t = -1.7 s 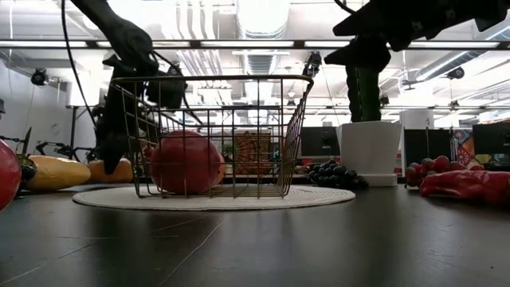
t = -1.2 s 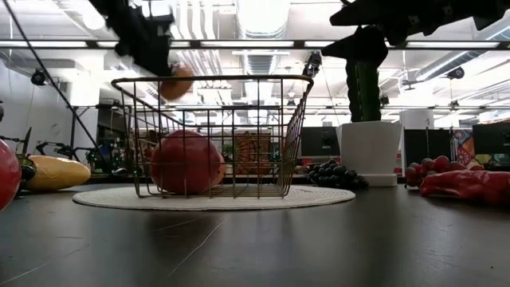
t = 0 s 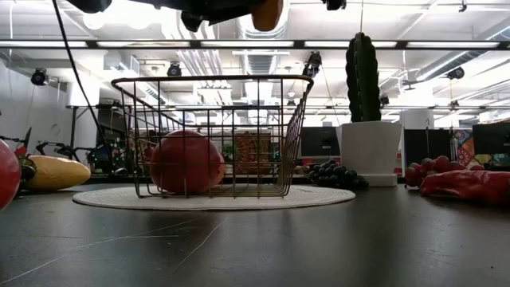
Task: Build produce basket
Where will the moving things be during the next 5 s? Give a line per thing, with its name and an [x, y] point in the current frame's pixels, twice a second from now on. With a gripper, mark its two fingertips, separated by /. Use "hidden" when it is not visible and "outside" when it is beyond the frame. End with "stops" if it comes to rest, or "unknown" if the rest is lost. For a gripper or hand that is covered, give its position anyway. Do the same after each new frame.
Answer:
orange tangerine: [267, 7] [273, 14] [277, 22] [280, 32] [282, 42] [277, 69] [265, 112] [262, 140] [259, 158] [253, 165] [247, 172]
left gripper: [265, 2]/[262, 10] [272, 7]/[267, 16] [271, 10]/[266, 20] [260, 12]/[254, 22] [250, 14]/[243, 24] [238, 11]/[230, 22] [230, 3]/[223, 14] [230, 1]/[223, 12] [224, 11]/[215, 23] [208, 38]/[195, 49] [191, 65]/[175, 76]
right gripper: [277, 0]/[276, 0] [274, 0]/[274, 1] [273, 3]/[275, 5] [276, 10]/[278, 13] [278, 18]/[282, 21] [272, 46]/[276, 49] [256, 91]/[262, 95] [252, 107]/[263, 112] [261, 96]/[272, 104] [277, 70]/[285, 80] [294, 45]/[298, 56]

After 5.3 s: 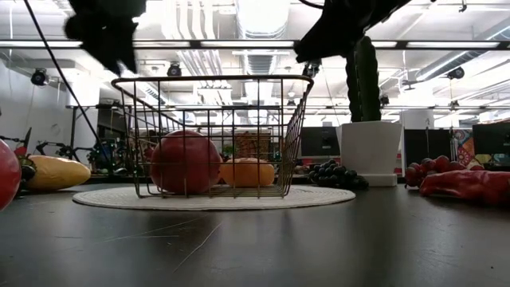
yellow mango: [55, 173] [55, 173] [55, 173] [55, 173] [54, 173] [96, 141] [166, 89] [237, 37] [226, 98] [217, 107] [218, 149]
left gripper: [136, 74]/[120, 77] [87, 131]/[87, 127] [68, 161]/[74, 155] [64, 176]/[72, 169] [60, 183]/[69, 177] [104, 147]/[108, 144] [177, 87]/[175, 88] [250, 26]/[241, 32] [240, 87]/[233, 84] [231, 96]/[219, 97] [231, 96]/[210, 101]
right gripper: [293, 48]/[296, 61] [292, 55]/[295, 66] [292, 58]/[295, 69] [293, 61]/[296, 70] [293, 63]/[296, 72] [294, 66]/[298, 75] [296, 71]/[299, 80] [297, 76]/[301, 84] stops

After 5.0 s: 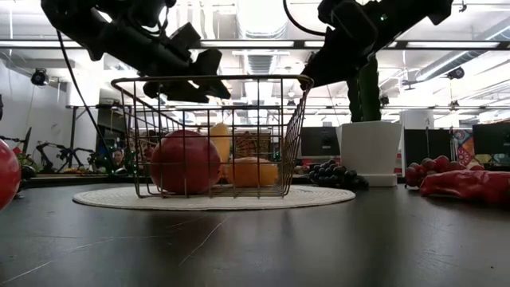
yellow mango: [218, 149] [222, 163] [223, 169] stops
long red pepper: [475, 186] [475, 186] [475, 186] [475, 186] [475, 186] [475, 186] [475, 186] [440, 147] [301, 16] [259, 107] [235, 155]
left gripper: [231, 96]/[210, 101] [236, 54]/[219, 66] [237, 30]/[223, 43] [238, 15]/[225, 27] [238, 5]/[225, 16] [236, 1]/[223, 9] [235, 0]/[222, 9] [232, 0]/[221, 11] [232, 0]/[225, 1] [225, 0]/[218, 0] [217, 0]/[208, 0]
right gripper: [299, 78]/[302, 88] [303, 76]/[306, 87] [332, 89]/[341, 94] [402, 113]/[397, 102] [450, 135]/[431, 121] [472, 155]/[449, 149] [467, 191]/[458, 184] [426, 148]/[423, 141] [301, 3]/[304, 10] [272, 20]/[278, 38] [286, 11]/[286, 28]

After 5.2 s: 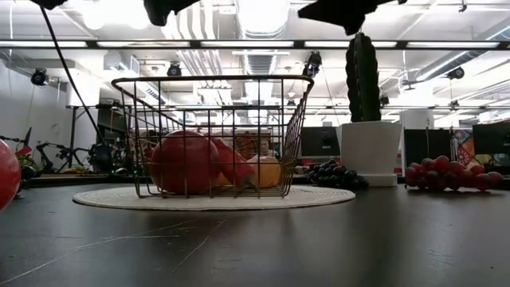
long red pepper: [230, 163] [230, 163] [230, 163] [230, 163] [231, 164] [231, 168] [233, 179] stops
left gripper: [214, 0]/[204, 0] [222, 59]/[208, 70] [209, 106]/[206, 106] [209, 131]/[212, 126] [205, 127]/[208, 123] [223, 125]/[225, 120] [227, 75]/[228, 71] [197, 21]/[194, 18] [56, 77]/[61, 70] [0, 155]/[8, 147] [0, 182]/[10, 171]
right gripper: [303, 0]/[298, 14] [317, 13]/[315, 22] [319, 24]/[317, 31] [320, 29]/[318, 35] [321, 35]/[320, 41] [323, 38]/[322, 44] [326, 46]/[325, 53] [329, 58]/[328, 65] stops

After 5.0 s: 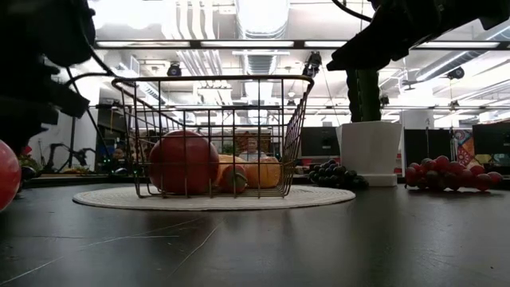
black grape bunch: [11, 175] [13, 174] [32, 157] [83, 118] [179, 77] [258, 56] [264, 109] [265, 125] [267, 127] stops
left gripper: [0, 182]/[10, 171] [2, 186]/[12, 179] [30, 161]/[38, 155] [98, 104]/[103, 99] [190, 60]/[187, 61] [266, 38]/[257, 42] [277, 90]/[267, 94] [275, 103]/[263, 106] [261, 87]/[250, 89] [238, 37]/[231, 44] [232, 31]/[225, 40]
right gripper: [330, 57]/[326, 67] [330, 57]/[326, 67] [330, 57]/[326, 67] [330, 58]/[326, 68] [334, 62]/[329, 73] [336, 65]/[331, 76] [336, 65]/[331, 76] [337, 64]/[332, 76] [339, 61]/[336, 77] [371, 82]/[373, 96] [375, 86]/[377, 104]

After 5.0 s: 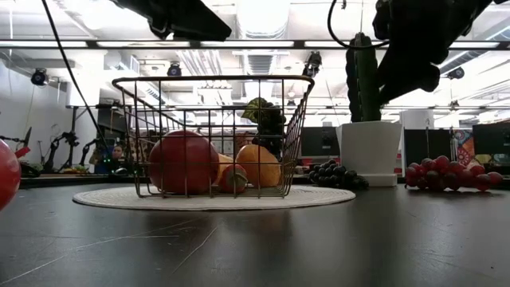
pinkish-red peach: hidden hidden hidden hidden hidden hidden [420, 72] [342, 7] [324, 5] [320, 10] [317, 11]
left gripper: [232, 31]/[225, 40] [232, 31]/[225, 39] [231, 29]/[225, 37] [231, 29]/[224, 37] [230, 31]/[224, 38] [231, 28]/[225, 36] [232, 27]/[226, 35] outside [267, 0]/[258, 0] [290, 0]/[281, 3] [314, 0]/[302, 8]
right gripper: [375, 86]/[377, 104] [449, 110]/[445, 97] [508, 105]/[508, 89] outside outside outside [439, 71]/[428, 70] [351, 2]/[353, 11] [326, 3]/[335, 14] [321, 6]/[330, 21] [319, 6]/[328, 23]

